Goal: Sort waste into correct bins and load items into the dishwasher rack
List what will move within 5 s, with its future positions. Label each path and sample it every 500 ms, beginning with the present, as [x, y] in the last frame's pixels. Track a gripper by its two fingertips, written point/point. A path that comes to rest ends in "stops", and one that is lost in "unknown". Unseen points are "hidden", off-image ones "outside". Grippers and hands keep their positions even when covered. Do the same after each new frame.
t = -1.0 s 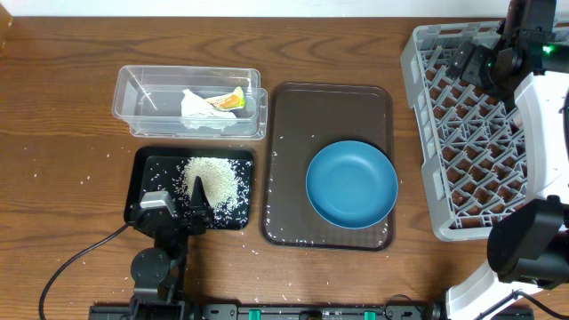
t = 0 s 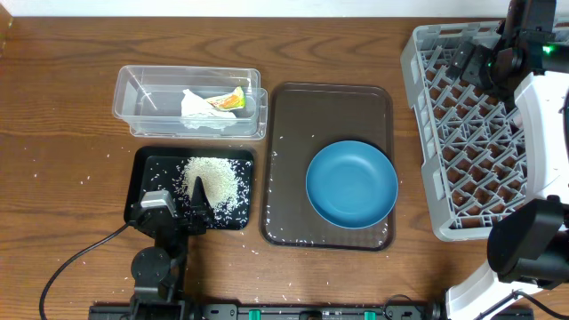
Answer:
right gripper: [450, 74]/[491, 92] [453, 73]/[494, 92] [492, 93]/[530, 108] [457, 145]/[511, 152] [439, 167]/[495, 170] [426, 174]/[481, 174] [419, 178]/[472, 178] stops

